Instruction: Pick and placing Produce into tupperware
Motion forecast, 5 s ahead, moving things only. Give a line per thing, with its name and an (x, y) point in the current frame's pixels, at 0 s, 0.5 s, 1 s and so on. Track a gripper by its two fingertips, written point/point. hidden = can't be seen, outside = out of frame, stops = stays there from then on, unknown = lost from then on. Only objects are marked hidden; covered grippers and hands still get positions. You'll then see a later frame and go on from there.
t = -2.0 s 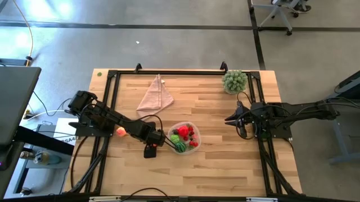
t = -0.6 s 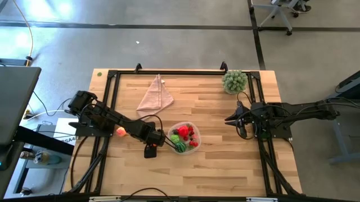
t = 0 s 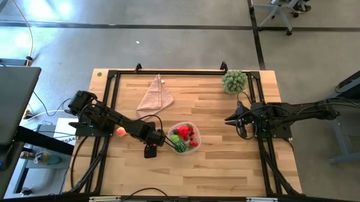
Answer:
orange toy fruit: (152, 143) (152, 143) hidden hidden (182, 136) stops
robot's left gripper: (155, 139)/(155, 148) (155, 140)/(155, 148) (161, 134)/(161, 143) (186, 131)/(185, 139) (179, 130)/(178, 134) (168, 124)/(169, 128) (147, 114)/(148, 117) (132, 117)/(134, 118) (128, 125)/(129, 127) (121, 127)/(122, 129) (116, 129)/(118, 130)

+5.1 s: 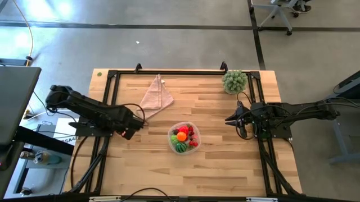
robot's left gripper: (115, 129)/(117, 131) (113, 130)/(115, 131) (119, 132)/(121, 133) (132, 135)/(134, 137) (137, 137)/(138, 139) (126, 130)/(127, 132) (133, 126)/(134, 128) (139, 126)/(140, 128) (139, 126)/(140, 128) (138, 122)/(140, 130) (139, 122)/(141, 131)

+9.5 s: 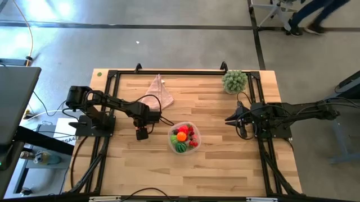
pink toy peach: (139, 127) hidden hidden hidden (184, 132) (193, 138) (194, 139) (194, 139) (193, 139) (192, 137) (191, 136)
robot's left gripper: (141, 125)/(142, 132) (141, 125)/(142, 132) (147, 123)/(148, 131) (168, 118)/(168, 126) (190, 129)/(187, 137) (198, 135)/(195, 143) (197, 136)/(195, 143) (196, 136)/(193, 144) (196, 133)/(193, 143) (198, 132)/(195, 143) (181, 121)/(178, 131)

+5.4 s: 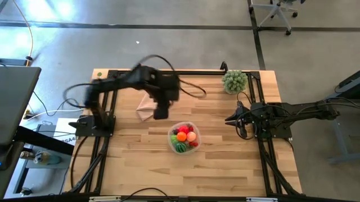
robot's left gripper: (169, 104)/(169, 109) (155, 108)/(155, 108) (139, 106)/(139, 107) (139, 112)/(139, 113) (141, 115)/(141, 116) stops
robot's right gripper: (225, 123)/(225, 121) (225, 123)/(225, 121) (225, 123)/(225, 121) (225, 123)/(225, 121) (225, 123)/(225, 121) (225, 123)/(225, 121) (225, 119)/(225, 117) (223, 105)/(223, 102) (242, 103)/(241, 100) (231, 110)/(231, 107) (225, 116)/(225, 114)

